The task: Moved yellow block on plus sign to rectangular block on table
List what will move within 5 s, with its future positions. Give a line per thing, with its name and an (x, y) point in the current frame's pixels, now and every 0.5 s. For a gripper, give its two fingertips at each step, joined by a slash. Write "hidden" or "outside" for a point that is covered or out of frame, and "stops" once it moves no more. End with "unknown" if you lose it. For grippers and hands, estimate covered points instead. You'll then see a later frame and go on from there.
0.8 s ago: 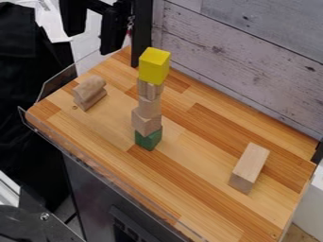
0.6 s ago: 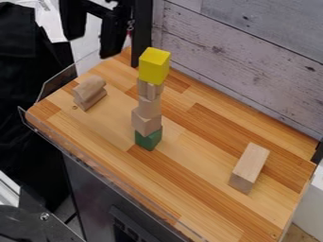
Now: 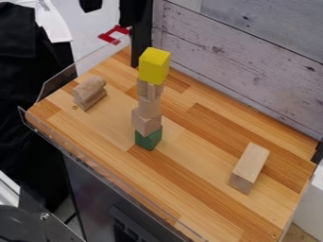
yellow cube: (154, 66) (154, 66) (154, 66) (154, 66) (153, 66) (151, 63) (155, 38) (186, 73) (211, 116) (236, 146) (257, 159)
black robot gripper: (91, 11)/(126, 25) (122, 21)/(159, 36) (126, 36)/(165, 49) (130, 50)/(170, 61) (133, 59)/(164, 66) (133, 62)/(159, 67) (137, 36)/(165, 44) (167, 66)/(195, 80) (194, 109)/(219, 124) (222, 138)/(246, 156) (243, 151)/(268, 170)

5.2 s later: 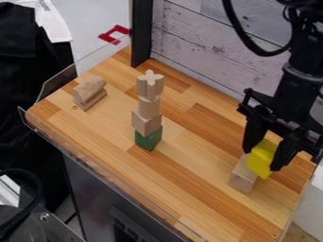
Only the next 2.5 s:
yellow cube: (262, 159) (255, 155) (252, 153) (252, 156) stops
black robot gripper: (247, 152)/(274, 170) (241, 152)/(268, 166) (237, 150)/(265, 163) (233, 147)/(271, 165) (224, 130)/(268, 149) (192, 82)/(236, 99)

